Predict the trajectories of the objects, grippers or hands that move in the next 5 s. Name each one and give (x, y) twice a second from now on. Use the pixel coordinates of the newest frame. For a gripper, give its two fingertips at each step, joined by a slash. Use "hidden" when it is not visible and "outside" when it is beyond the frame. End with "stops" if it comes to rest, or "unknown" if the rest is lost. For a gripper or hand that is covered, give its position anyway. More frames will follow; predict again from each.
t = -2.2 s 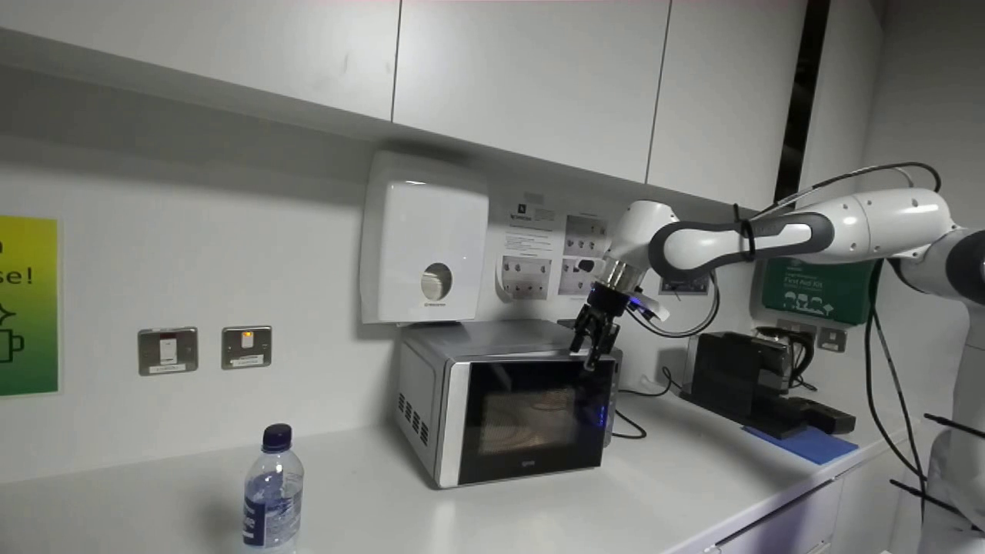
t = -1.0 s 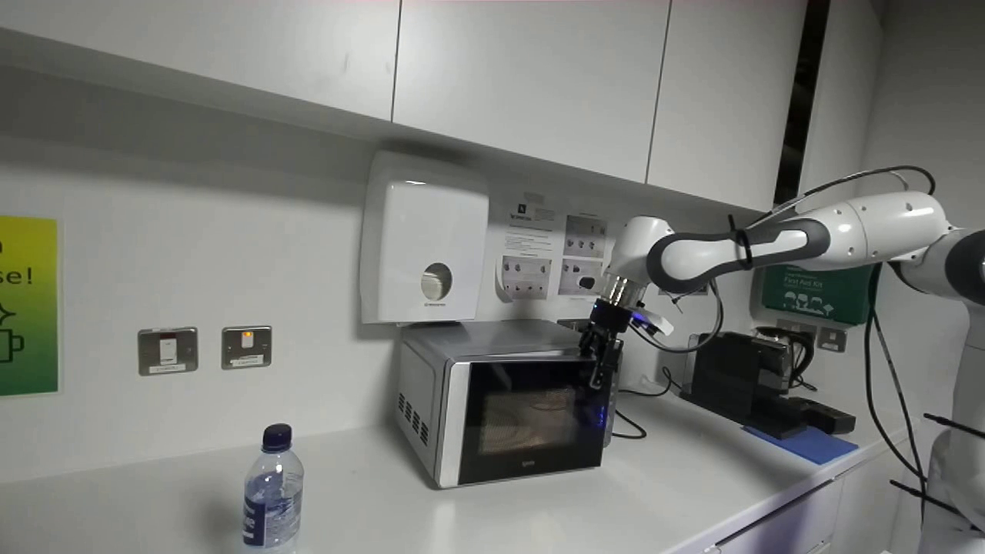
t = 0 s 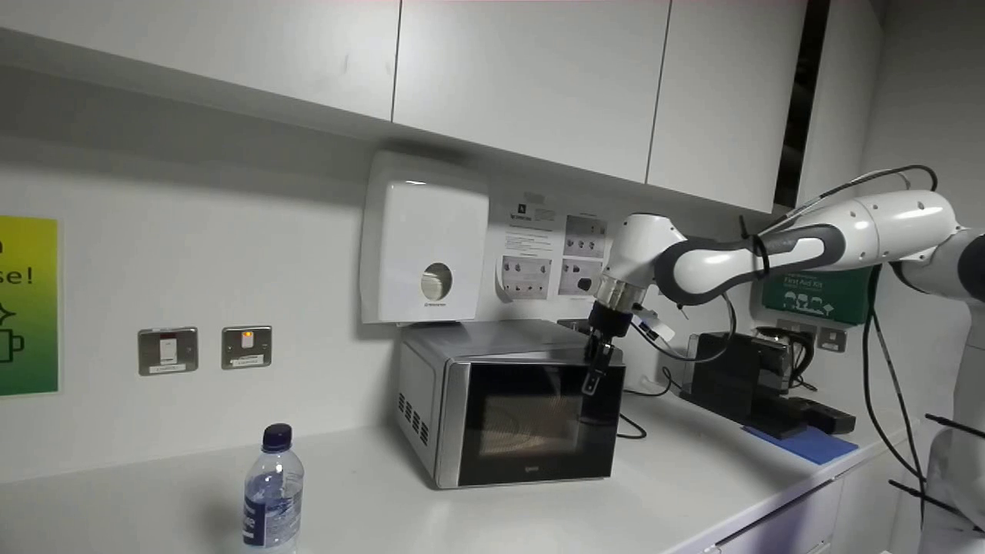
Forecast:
black microwave door: (536, 423) (538, 425) (540, 428) (542, 432) (543, 435) (544, 440) (545, 446) (543, 458) (531, 469) (507, 479) (537, 468)
gripper: (583, 375)/(586, 392) (584, 379)/(582, 397) (584, 380)/(577, 399) (579, 385)/(566, 404) (568, 387)/(549, 404) (550, 383)/(531, 399) (526, 391)/(504, 404) (502, 386)/(481, 399) (484, 381)/(462, 390) (487, 376)/(469, 385) (486, 348)/(472, 355)

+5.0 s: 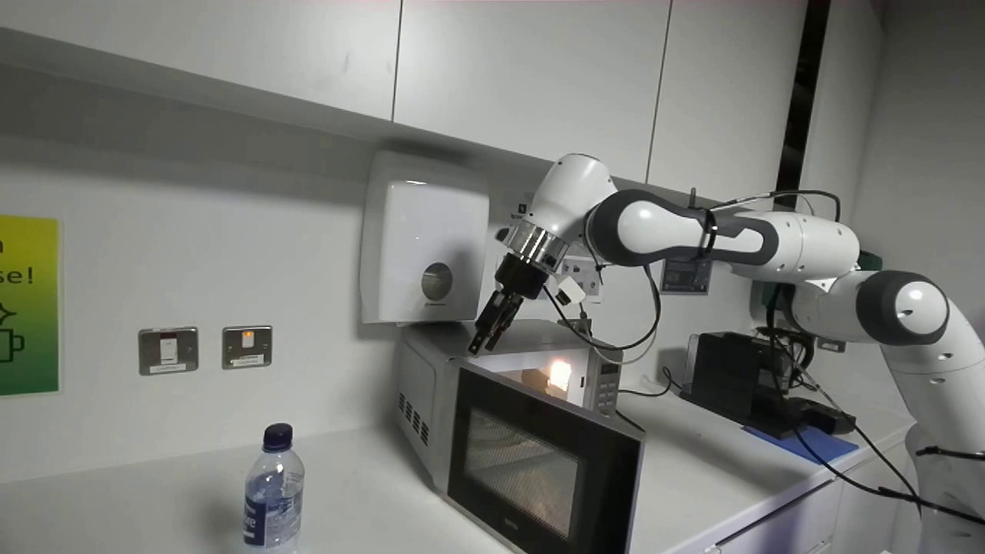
black microwave door: (537, 468) (544, 456) (545, 453) (546, 451) (546, 449) (546, 449) (546, 450) (545, 454) (544, 458) (539, 463) (531, 469)
gripper: (486, 348)/(472, 355) (502, 351)/(491, 362) (527, 315)/(509, 329) (561, 328)/(540, 344) (589, 341)/(571, 361) (599, 356)/(583, 378) (586, 366)/(570, 387) (570, 368)/(552, 384) (550, 373)/(533, 382) (533, 375)/(518, 382) (524, 374)/(511, 380)

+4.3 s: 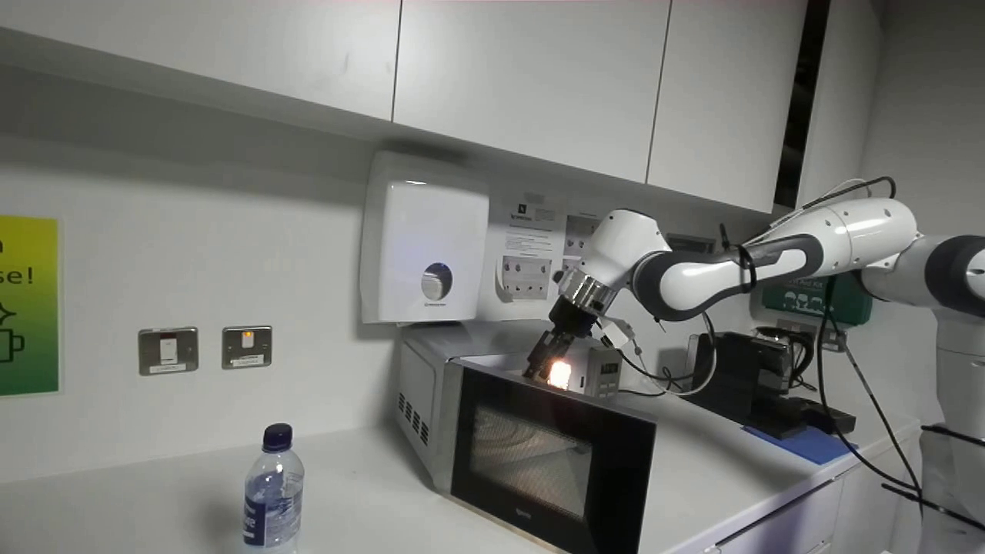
black microwave door: (543, 460) (535, 466) (526, 472) stops
gripper: (540, 376)/(524, 384) (527, 374)/(514, 380) (516, 379)/(504, 383) (510, 380)/(500, 385) (546, 357)/(543, 361) (576, 326)/(579, 329) (585, 302)/(590, 309) (610, 257)/(608, 268) (647, 236)/(638, 243) (667, 234)/(658, 240) (665, 237)/(656, 244)

